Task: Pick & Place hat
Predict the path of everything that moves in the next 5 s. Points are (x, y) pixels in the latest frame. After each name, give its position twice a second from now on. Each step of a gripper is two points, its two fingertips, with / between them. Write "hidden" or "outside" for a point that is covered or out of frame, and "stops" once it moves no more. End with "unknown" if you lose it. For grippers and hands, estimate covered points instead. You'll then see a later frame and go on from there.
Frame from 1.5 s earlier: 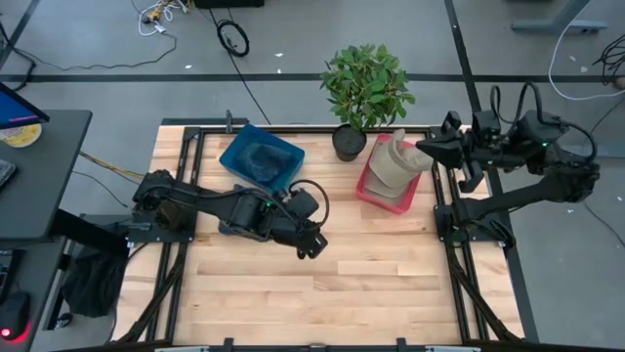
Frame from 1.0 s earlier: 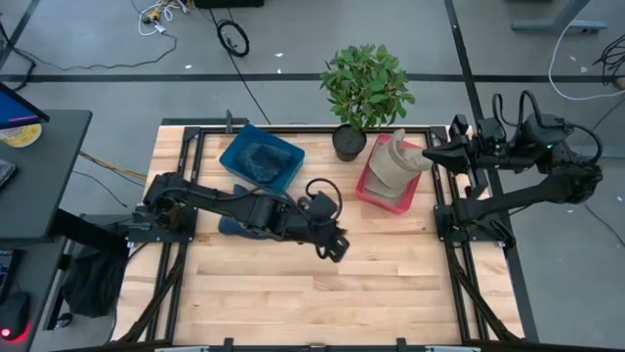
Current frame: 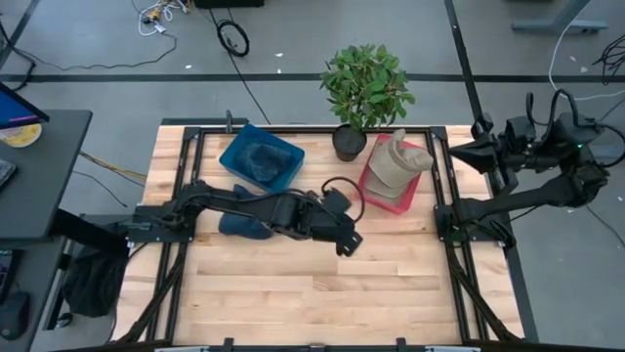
robot's left gripper: (345, 217)/(352, 223) (312, 210)/(322, 218) (302, 215)/(315, 227) (290, 223)/(301, 235) (286, 222)/(296, 235) (275, 218)/(285, 230) (266, 218)/(275, 231) (262, 219)/(269, 228) (267, 225)/(267, 225) (268, 238)/(268, 238) (273, 233)/(274, 234)
robot's right gripper: (446, 153)/(446, 153) (437, 157)/(437, 156) (428, 159)/(428, 159) (419, 162)/(419, 161) (412, 164)/(412, 163) (411, 164)/(411, 164) (411, 163)/(411, 163) (408, 164)/(408, 164) (408, 163)/(407, 162) (407, 161)/(407, 160) (397, 168)/(397, 167)

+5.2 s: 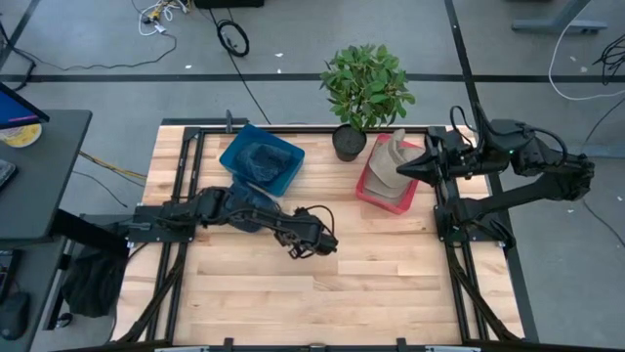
blue denim baseball cap: (250, 204) (248, 204) (246, 204) (242, 204) (245, 206) (263, 220) (304, 217) (329, 200) (351, 196) (354, 193) (355, 189)
robot's left gripper: (273, 226)/(276, 231) (259, 218)/(268, 234) (258, 209)/(267, 225) (251, 203)/(260, 217) (258, 211)/(258, 212) (262, 225)/(263, 225) (290, 222)/(290, 222) (294, 198)/(295, 198) (298, 192)/(299, 193) (314, 183)/(315, 184) (322, 181)/(322, 182)
robot's right gripper: (396, 172)/(396, 172) (396, 172)/(396, 171) (395, 166)/(395, 166) (395, 163)/(395, 163) (394, 156)/(394, 156) (394, 155)/(394, 155) (395, 168)/(395, 168) (403, 177)/(394, 163) (399, 177)/(384, 151) (383, 182)/(365, 158) (369, 180)/(353, 158)

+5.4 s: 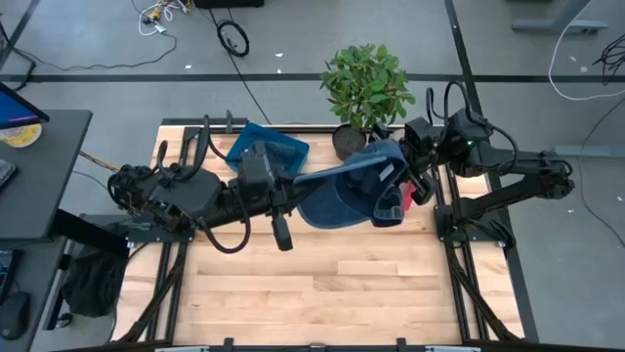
blue denim baseball cap: (355, 185) (355, 183) (354, 181) (349, 177) (344, 161) (316, 172) (292, 168) (280, 156) (276, 153) (268, 146) (267, 147)
robot's left gripper: (323, 176)/(323, 178) (322, 176)/(324, 180) (313, 172)/(318, 182) (273, 183)/(280, 207) (261, 186)/(266, 208) (265, 173)/(271, 193) (270, 155)/(278, 172) (272, 152)/(280, 169) (274, 144)/(282, 159) (279, 143)/(287, 159) (279, 143)/(286, 159)
robot's right gripper: (364, 173)/(361, 169) (363, 170)/(362, 169) (364, 165)/(364, 165) (358, 151)/(358, 151) (351, 139)/(351, 139) (319, 159)/(319, 159) (301, 147)/(301, 147) (294, 137)/(294, 137) (288, 131)/(288, 130) (272, 123)/(272, 123) (271, 141)/(272, 141)

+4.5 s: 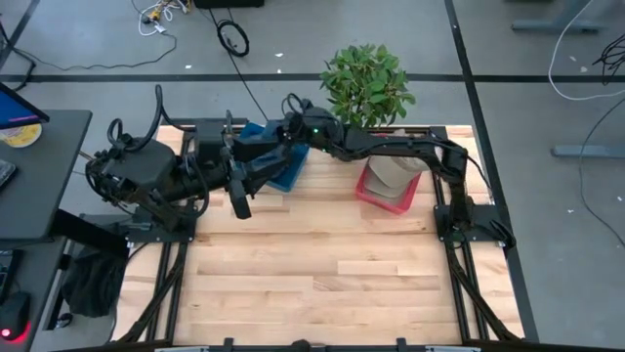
blue denim baseball cap: (268, 146) (267, 147) (266, 148) (266, 152) (267, 156) (269, 160) stops
robot's left gripper: (279, 143)/(287, 159) (279, 143)/(286, 159) (279, 144)/(287, 161) (279, 144)/(286, 161) (278, 147)/(285, 164) (279, 150)/(286, 168) (280, 154)/(286, 173) (280, 154)/(286, 173) (281, 144)/(288, 161) (281, 131)/(290, 147) (281, 131)/(290, 147)
robot's right gripper: (272, 123)/(272, 123) (271, 141)/(272, 141) (264, 123)/(264, 123) (267, 130)/(267, 130) (282, 156)/(282, 155) (283, 164)/(287, 154) (281, 169)/(287, 153) (281, 151)/(282, 151) (284, 163)/(284, 163) (281, 166)/(281, 166) (296, 162)/(296, 162)

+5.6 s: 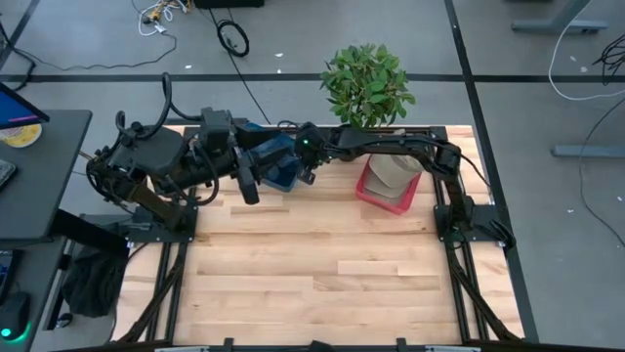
robot's left gripper: (281, 130)/(290, 145) (280, 128)/(290, 143) (280, 128)/(290, 143) (280, 129)/(290, 144) (280, 129)/(290, 144) (280, 129)/(289, 144) (280, 130)/(290, 145) (279, 131)/(288, 147) (282, 138)/(290, 154) (279, 182)/(283, 202) (269, 181)/(273, 203)
robot's right gripper: (301, 160)/(301, 160) (286, 161)/(286, 161) (294, 167)/(294, 167) (276, 150)/(276, 150) (272, 161)/(272, 161) (277, 168)/(277, 168) (277, 169)/(277, 169) (268, 149)/(268, 149) (269, 155)/(269, 154) (265, 175)/(265, 174) (285, 162)/(285, 162)

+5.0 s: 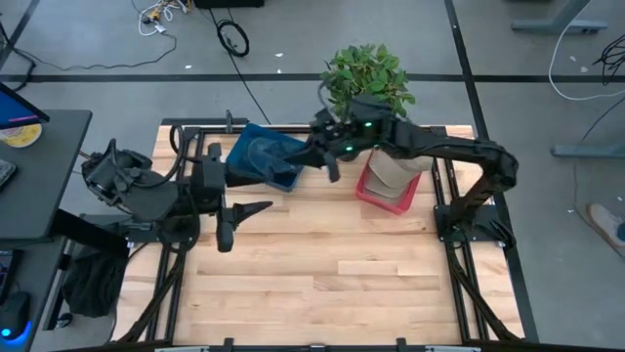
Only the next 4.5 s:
robot's left gripper: (269, 181)/(273, 203) (260, 182)/(264, 206) (267, 187)/(268, 213) (294, 175)/(293, 197) (265, 160)/(265, 180) (230, 164)/(227, 182) (204, 166)/(200, 182) (217, 179)/(213, 194) (229, 194)/(224, 208) (244, 207)/(241, 220)
robot's right gripper: (285, 162)/(285, 162) (319, 149)/(319, 148) (356, 160)/(355, 159) (382, 152)/(382, 151) (414, 146)/(414, 145) (433, 155)/(433, 154) (463, 149)/(463, 148) (433, 160)/(433, 160) (406, 176)/(406, 176) (392, 189)/(392, 189)

